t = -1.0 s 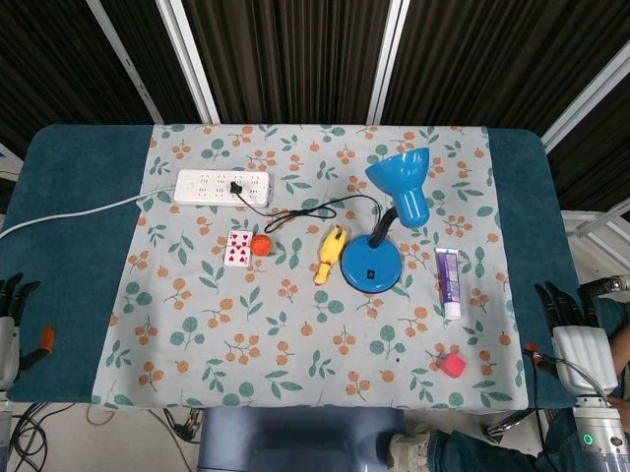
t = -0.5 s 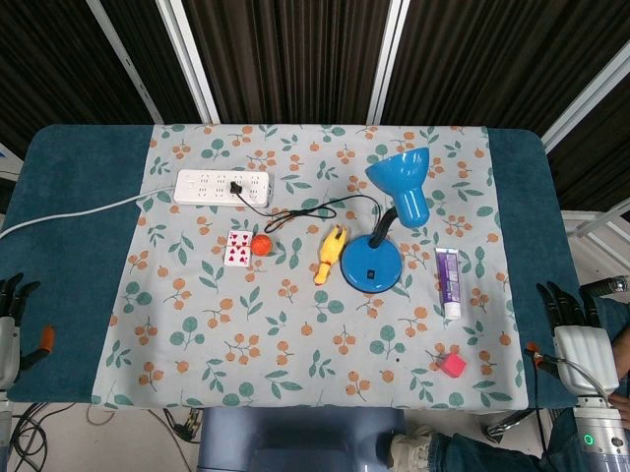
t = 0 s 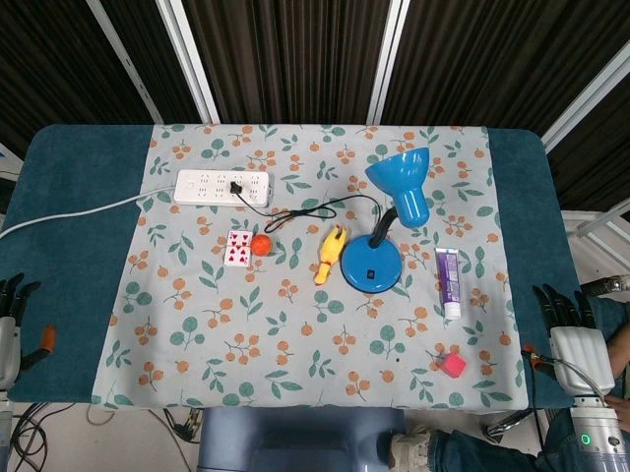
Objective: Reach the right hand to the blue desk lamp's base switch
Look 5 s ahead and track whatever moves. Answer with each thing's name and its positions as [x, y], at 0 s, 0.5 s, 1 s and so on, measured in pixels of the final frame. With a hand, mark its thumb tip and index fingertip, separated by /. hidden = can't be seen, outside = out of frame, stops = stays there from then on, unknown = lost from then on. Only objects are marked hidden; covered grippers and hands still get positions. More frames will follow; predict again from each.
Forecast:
right robot hand: [527, 346]/[534, 287] [484, 340]/[479, 280] [430, 317]/[411, 263] [399, 315]/[377, 269] [395, 314]/[371, 273] [392, 314]/[369, 273] [391, 314]/[369, 273] [391, 315]/[369, 273] [399, 315]/[379, 271] [450, 328]/[437, 270] [519, 350]/[522, 286]

